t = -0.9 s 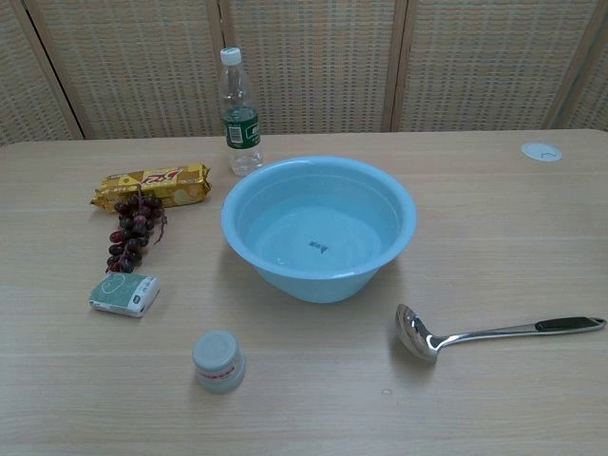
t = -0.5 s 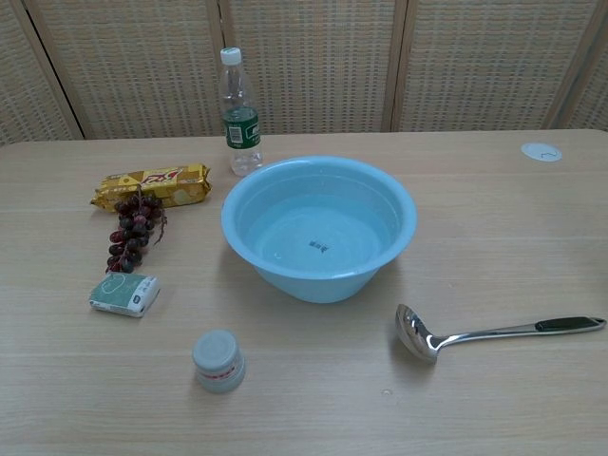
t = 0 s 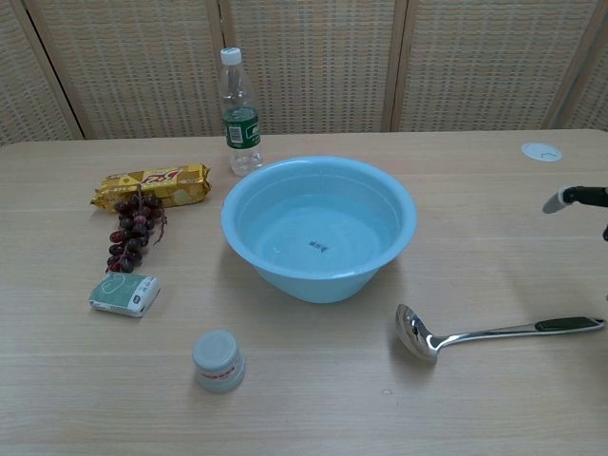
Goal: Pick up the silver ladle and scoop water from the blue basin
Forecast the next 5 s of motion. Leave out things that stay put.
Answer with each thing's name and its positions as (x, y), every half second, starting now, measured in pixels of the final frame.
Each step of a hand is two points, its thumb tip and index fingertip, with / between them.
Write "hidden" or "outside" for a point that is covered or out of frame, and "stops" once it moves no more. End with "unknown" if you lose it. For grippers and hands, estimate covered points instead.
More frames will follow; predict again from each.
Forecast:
silver ladle: (486, 333) (486, 333) (486, 333) (486, 333) (486, 333) (489, 338) (493, 339) (505, 330) (510, 306) (502, 245) (454, 182)
robot hand: (606, 298)/(545, 210) (573, 315)/(546, 274) (552, 329)/(535, 301) (565, 339)/(539, 312) (565, 342)/(540, 318) (559, 341)/(545, 321) (563, 338)/(551, 321) (586, 317)/(574, 299) (604, 286)/(596, 268) (605, 219)/(594, 202) (553, 151)/(539, 135)

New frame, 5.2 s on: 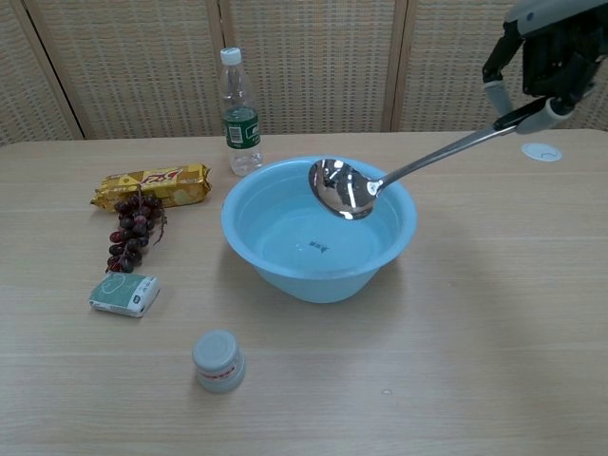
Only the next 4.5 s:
silver ladle: (425, 162) (372, 154) (365, 158) (357, 173) (361, 192) (371, 219) (374, 226) (372, 196) (369, 169) (380, 153)
robot hand: (520, 130)/(506, 114) (438, 126)/(429, 113) (413, 130)/(407, 115) (403, 139)/(394, 126) (410, 160)/(399, 147) (427, 188)/(414, 175) (424, 194)/(418, 180) (424, 167)/(418, 153) (427, 140)/(417, 126) (439, 124)/(430, 109)

